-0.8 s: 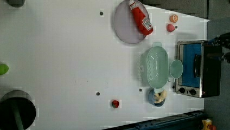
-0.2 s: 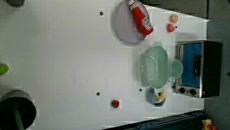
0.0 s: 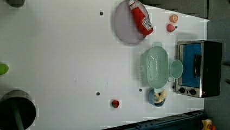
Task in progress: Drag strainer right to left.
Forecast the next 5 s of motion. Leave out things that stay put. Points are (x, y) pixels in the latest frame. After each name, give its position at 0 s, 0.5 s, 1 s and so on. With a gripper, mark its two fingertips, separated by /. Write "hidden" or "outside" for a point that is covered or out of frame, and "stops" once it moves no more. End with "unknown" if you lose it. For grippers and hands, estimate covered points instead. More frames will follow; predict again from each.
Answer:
green oval strainer: (156, 68) (156, 68) (156, 68) (151, 68) (147, 68) (143, 69) (139, 70) (131, 72) (122, 74) (115, 74) (108, 71)
black robot gripper: (222, 64)/(225, 81) (169, 64)/(174, 79) (149, 62)/(151, 77) (142, 61)/(143, 77) (136, 61)/(139, 77) (135, 62)/(138, 78) (131, 62)/(133, 79) (121, 65)/(123, 82) (112, 67)/(113, 85) (104, 66)/(105, 84) (95, 63)/(96, 82)

